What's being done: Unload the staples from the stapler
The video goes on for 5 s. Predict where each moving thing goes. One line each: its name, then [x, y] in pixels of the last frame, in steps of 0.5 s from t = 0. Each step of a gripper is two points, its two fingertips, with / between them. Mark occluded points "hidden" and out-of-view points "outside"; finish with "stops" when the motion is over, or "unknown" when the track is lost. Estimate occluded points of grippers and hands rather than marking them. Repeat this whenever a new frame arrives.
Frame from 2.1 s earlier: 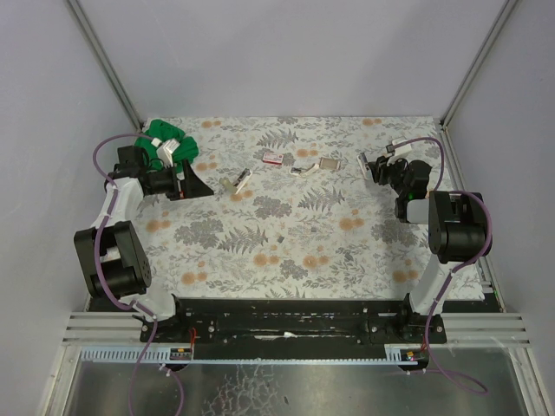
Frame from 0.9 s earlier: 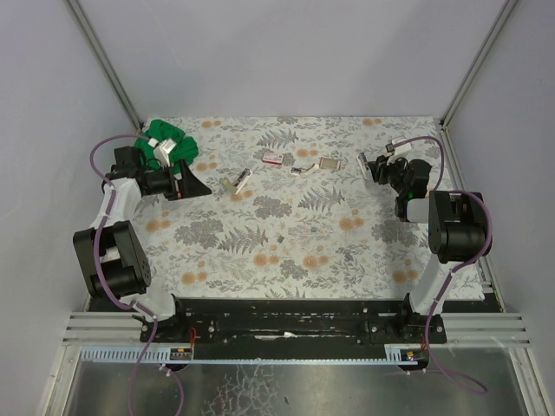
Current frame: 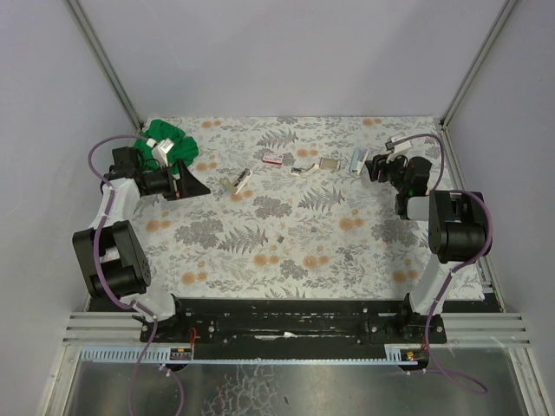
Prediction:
light blue and white stapler: [358, 161] [358, 161] [359, 161] [359, 161] [360, 163] [362, 167] [364, 169] [366, 157] [353, 166] [338, 176] [335, 175]
robot's left gripper: [198, 193]/[211, 190] [196, 192]/[210, 189] [189, 185]/[206, 184] [188, 186]/[206, 185] [182, 180]/[202, 180] [202, 147]/[228, 154] [265, 133]/[289, 143] [305, 157]/[325, 161] [326, 167]/[343, 170] [328, 166]/[341, 168] [330, 165]/[335, 165]
robot's right gripper: [365, 161]/[379, 156] [363, 146]/[382, 142] [361, 148]/[377, 151] [364, 153]/[373, 155] [368, 153]/[370, 154] [369, 154]/[370, 154] [369, 159]/[371, 160] [372, 144]/[374, 145] [345, 152]/[346, 151] [340, 160]/[342, 159] [340, 160]/[341, 160]

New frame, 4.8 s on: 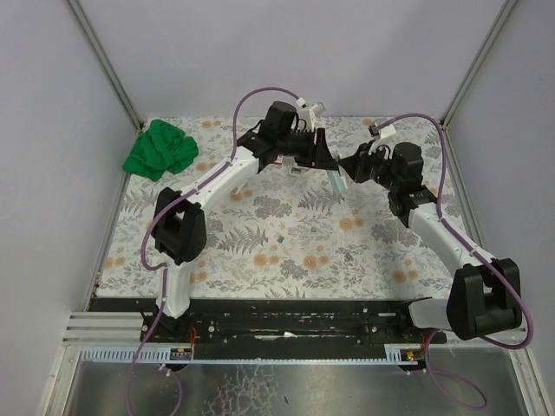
light blue and white stapler: [336, 176] [332, 174] [327, 175] [321, 175] [316, 176] [313, 174] [306, 178] [304, 189] [305, 200] [305, 211] [301, 194]
robot's left gripper: [330, 165]/[336, 166] [326, 163]/[331, 165] [311, 156]/[316, 160] [315, 167]/[319, 173] [310, 169]/[315, 175] [309, 163]/[314, 169] [304, 176]/[308, 183] [301, 195]/[302, 203] [308, 203]/[309, 211] [307, 203]/[308, 211] [281, 182]/[283, 188]
robot's right gripper: [340, 160]/[341, 160] [335, 162]/[345, 158] [330, 151]/[346, 147] [324, 158]/[338, 155] [330, 166]/[337, 164] [329, 178]/[335, 176] [324, 171]/[339, 159] [317, 194]/[322, 173] [317, 215]/[315, 196] [316, 214]/[315, 204] [322, 199]/[322, 190]

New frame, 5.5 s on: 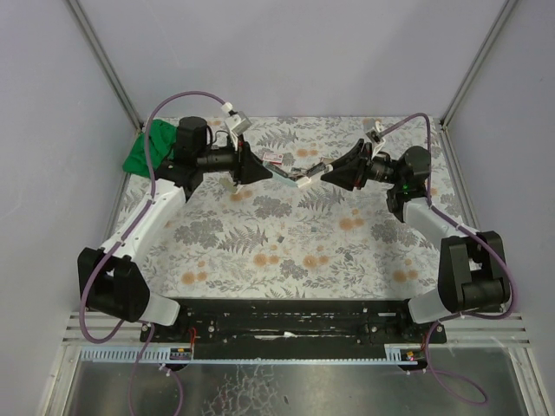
light blue and white stapler: [297, 176] [295, 177] [301, 183] [301, 197] [302, 202] [300, 195] [301, 189] [303, 184] [301, 179] [296, 174] [289, 166]
robot's left gripper: [269, 168]/[272, 172] [267, 163]/[270, 167] [270, 164]/[270, 164] [300, 156]/[312, 183] [311, 181]/[318, 200] [303, 180]/[306, 186] [280, 180]/[282, 186] [279, 182]/[281, 187] [278, 187]/[280, 192] [273, 184]/[276, 189] [266, 169]/[270, 174]
robot's right gripper: [322, 177]/[323, 170] [320, 181]/[320, 175] [314, 189]/[314, 183] [312, 198]/[312, 191] [312, 202]/[312, 194] [313, 200]/[313, 192] [322, 180]/[322, 173] [326, 177]/[326, 170] [327, 180]/[327, 175] [333, 171]/[333, 171] [334, 173]/[334, 173]

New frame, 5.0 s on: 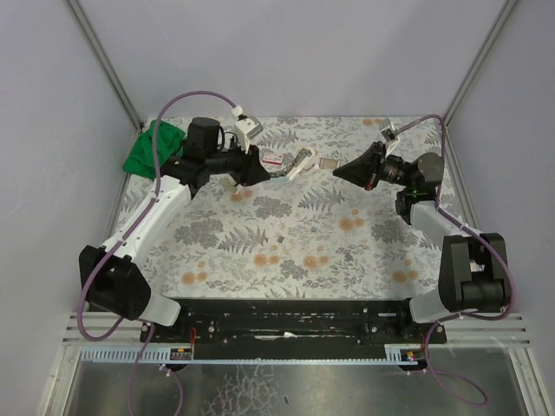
light blue and white stapler: [290, 169] [252, 156] [206, 153] [198, 170] [197, 185] [198, 190] stops
robot's left gripper: [267, 171]/[271, 176] [233, 141]/[239, 144] [189, 151]/[195, 153] [178, 171]/[183, 174] [180, 184]/[185, 187] [182, 188]/[187, 190] [182, 189]/[188, 191] [183, 190]/[189, 193] [183, 190]/[189, 193] [182, 189]/[190, 192] [179, 187]/[194, 193]
robot's right gripper: [334, 173]/[334, 173] [334, 175]/[334, 175] [334, 176]/[334, 176] [334, 177]/[334, 177] [334, 178]/[334, 178] [333, 183]/[334, 176] [333, 186]/[335, 174] stops

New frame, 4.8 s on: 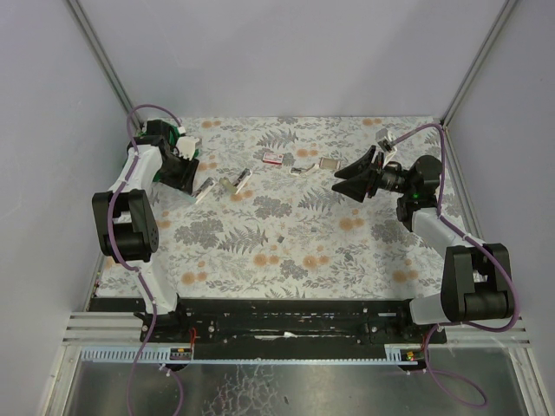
small cardboard tray: [330, 164] [330, 164] [330, 164] [330, 164] [330, 164] [330, 164] [329, 165] [329, 166] [329, 167] [332, 174] [335, 192]
robot's left gripper: [181, 189]/[191, 193] [176, 183]/[196, 190] [175, 176]/[199, 184] [188, 164]/[212, 176] [219, 176]/[239, 196] stops
robot's right gripper: [332, 188]/[334, 175] [332, 190]/[334, 174] [331, 194]/[336, 174] [335, 147]/[355, 134] [328, 154]/[350, 146] [337, 158]/[355, 156] [338, 160]/[347, 160] [336, 162]/[342, 161] [335, 164]/[339, 164] [338, 169]/[339, 169] [343, 184]/[345, 183]

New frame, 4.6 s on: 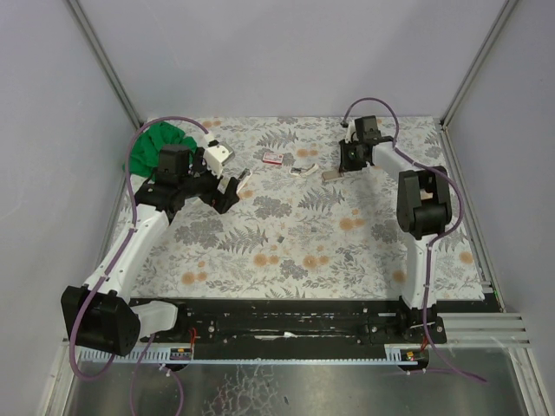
small cardboard tray: [332, 175] [336, 197] stops
robot's right gripper: [339, 170]/[341, 170] [343, 189]/[346, 189] [346, 189]/[355, 186] [352, 240]/[358, 233] [346, 255]/[350, 248] [346, 259]/[349, 254] [346, 255]/[349, 251] [348, 255]/[349, 254] [349, 256]/[349, 255] [349, 251]/[349, 251] [340, 207]/[340, 207]

